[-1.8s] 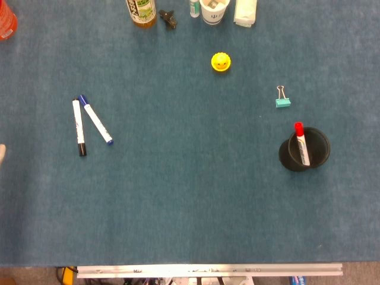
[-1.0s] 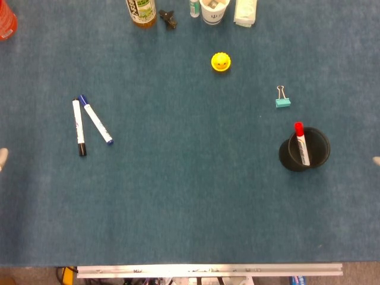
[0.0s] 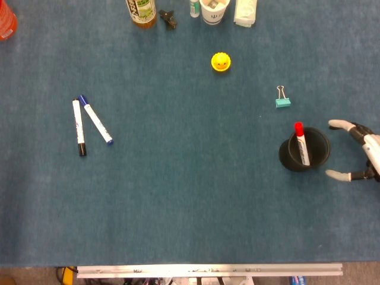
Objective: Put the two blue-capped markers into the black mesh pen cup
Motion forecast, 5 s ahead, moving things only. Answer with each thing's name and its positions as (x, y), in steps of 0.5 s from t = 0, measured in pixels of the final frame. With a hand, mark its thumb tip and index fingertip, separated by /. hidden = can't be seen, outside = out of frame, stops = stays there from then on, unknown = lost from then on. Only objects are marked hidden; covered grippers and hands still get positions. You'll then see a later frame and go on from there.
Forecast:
black mesh pen cup: (305, 149) (305, 149) (300, 148) (293, 143) (289, 136) (302, 125) (318, 122) (328, 123) stops
red-capped marker: (302, 144) (302, 144) (299, 141) (288, 137) (283, 131) (295, 121) (311, 119) (320, 121) stops
left robot hand: outside outside outside outside outside (8, 141)/(9, 99) (36, 132)/(47, 98) (49, 141)/(60, 124) (59, 153)/(70, 140) (79, 154)/(93, 145) (79, 154)/(95, 145)
right robot hand: (326, 172)/(329, 123) (312, 169)/(311, 119) (302, 168)/(300, 118) (292, 163)/(292, 117) (286, 157)/(287, 114) (297, 148)/(298, 103) (312, 144)/(314, 100) (321, 145)/(324, 100) stops

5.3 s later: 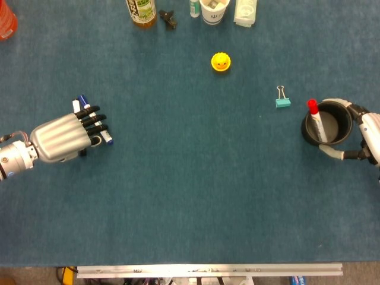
black mesh pen cup: (327, 123) (327, 122) (327, 122) (328, 122) (331, 122) (331, 122) (331, 122) (324, 121) (307, 118) (277, 112) (240, 108)
red-capped marker: (317, 122) (317, 121) (318, 121) (319, 121) (321, 120) (322, 121) (322, 120) (315, 119) (297, 116) (267, 112) (230, 109)
black-capped marker: (79, 127) (79, 127) (79, 127) (78, 127) (80, 127) (78, 128) (80, 128) (85, 129) (91, 121) (97, 112) (101, 103)
left robot hand: (77, 154)/(93, 145) (73, 153)/(88, 144) (71, 154)/(85, 145) (73, 154)/(84, 146) (79, 153)/(87, 146) (81, 153)/(87, 147) (85, 152)/(89, 147) (93, 151)/(94, 144) (100, 141)/(99, 132) (107, 127)/(102, 117) (109, 114)/(102, 104)
right robot hand: (319, 146)/(322, 100) (319, 145)/(322, 100) (319, 145)/(323, 100) (321, 145)/(325, 99) (322, 144)/(327, 99) (323, 145)/(327, 99) (323, 144)/(327, 98) (316, 144)/(319, 98) (300, 140)/(301, 94) (273, 135)/(269, 89) (238, 131)/(232, 86)

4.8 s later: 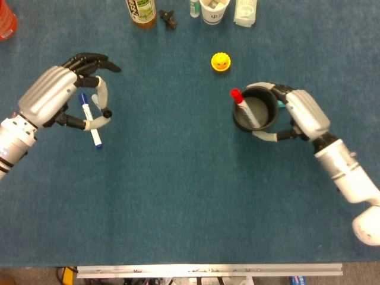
black mesh pen cup: (255, 109) (217, 107) (186, 106) (161, 105) (145, 108) (142, 111) (144, 112) (159, 104) (198, 92) (225, 90) (235, 88)
red-capped marker: (246, 109) (209, 108) (178, 106) (153, 104) (137, 104) (136, 105) (139, 106) (150, 101) (188, 88) (215, 84) (225, 83)
black-capped marker: (101, 105) (104, 101) (116, 103) (133, 107) (147, 108) (151, 108) (151, 109) (157, 110) (194, 101) (220, 100) (230, 99)
left robot hand: (110, 118)/(103, 107) (111, 110)/(104, 100) (122, 111)/(115, 99) (138, 114)/(130, 102) (153, 115)/(144, 103) (155, 113)/(149, 100) (151, 112)/(152, 94) (135, 109)/(147, 70) (89, 95)/(97, 65) (70, 107)/(80, 85) (75, 126)/(88, 110)
right robot hand: (252, 132)/(247, 87) (218, 130)/(210, 85) (189, 128)/(180, 83) (165, 128)/(158, 82) (149, 130)/(146, 83) (146, 133)/(145, 85) (149, 135)/(146, 86) (162, 126)/(157, 79) (199, 116)/(194, 67) (223, 114)/(220, 63) (232, 114)/(230, 61)

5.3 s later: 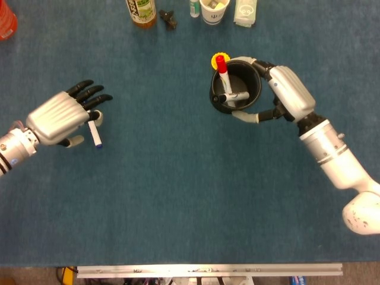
black mesh pen cup: (236, 87) (238, 87) (240, 85) (241, 84) (240, 84) (240, 85) (242, 83) (244, 82) (245, 81) (236, 88) (220, 96)
red-capped marker: (226, 81) (228, 81) (230, 79) (231, 78) (230, 77) (230, 77) (232, 76) (235, 74) (236, 73) (227, 81) (210, 89)
black-capped marker: (231, 97) (233, 96) (234, 95) (235, 94) (234, 94) (235, 94) (236, 92) (239, 91) (240, 90) (231, 97) (215, 105)
blue-capped marker: (91, 121) (91, 121) (91, 121) (91, 121) (88, 121) (86, 122) (86, 123) (87, 123) (88, 120) (89, 109) (91, 94)
left robot hand: (83, 138)/(98, 125) (89, 138)/(102, 128) (89, 141)/(102, 133) (89, 142)/(101, 135) (87, 142)/(97, 136) (88, 142)/(95, 138) (90, 143)/(95, 139) (92, 142)/(96, 139) (93, 139)/(96, 133) (95, 126)/(97, 119) (99, 112)/(98, 102)
right robot hand: (232, 113)/(230, 59) (234, 112)/(232, 59) (237, 110)/(235, 58) (237, 109)/(236, 58) (236, 109)/(235, 58) (236, 109)/(236, 58) (238, 108)/(239, 56) (240, 107)/(242, 54) (241, 106)/(243, 54) (233, 113)/(235, 62) (218, 120)/(218, 70)

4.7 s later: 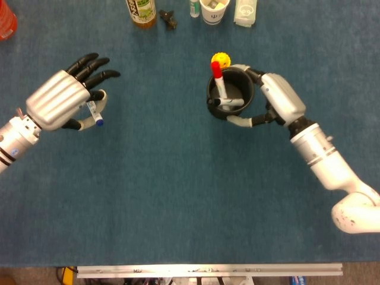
black mesh pen cup: (230, 93) (213, 99) (189, 97) (172, 98) (166, 99) (162, 102) (167, 105) (199, 106) (215, 112) (208, 120) (201, 125)
red-capped marker: (221, 86) (203, 91) (180, 91) (163, 92) (157, 93) (154, 97) (159, 98) (190, 99) (208, 103) (202, 111) (193, 120)
black-capped marker: (226, 102) (208, 107) (185, 106) (168, 106) (163, 107) (159, 110) (164, 113) (194, 114) (210, 119) (204, 126) (196, 134)
blue-capped marker: (90, 103) (92, 88) (100, 88) (113, 92) (135, 103) (157, 107) (172, 111) (206, 112) (222, 116) (216, 123) (208, 129)
left robot hand: (97, 119)/(98, 111) (100, 107)/(98, 96) (107, 100)/(102, 91) (119, 103)/(114, 93) (139, 113)/(135, 102) (159, 118)/(156, 105) (166, 115)/(176, 79) (155, 119)/(172, 69) (142, 126)/(163, 74) (137, 131)/(159, 81) (138, 134)/(161, 85)
right robot hand: (227, 118)/(229, 66) (212, 122)/(211, 73) (191, 120)/(188, 72) (175, 121)/(171, 73) (169, 122)/(166, 74) (165, 125)/(161, 77) (170, 128)/(166, 79) (200, 129)/(196, 80) (215, 134)/(213, 86) (209, 141)/(207, 95) (205, 146)/(194, 103)

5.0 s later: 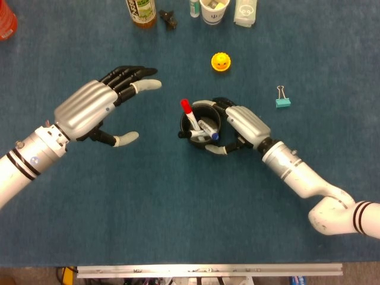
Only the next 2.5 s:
black mesh pen cup: (201, 125) (204, 123) (210, 122) stops
red-capped marker: (193, 120) (195, 123) (205, 113) stops
black-capped marker: (196, 134) (199, 132) (203, 127) stops
blue-capped marker: (208, 129) (208, 129) (216, 124) stops
left robot hand: (138, 134)/(161, 85) (145, 138)/(170, 91) (148, 140)/(174, 93) (128, 123)/(149, 75) (73, 114)/(80, 66) (26, 112)/(23, 64)
right robot hand: (205, 146)/(194, 103) (210, 151)/(201, 96) (224, 150)/(217, 91) (283, 117)/(273, 73) outside outside

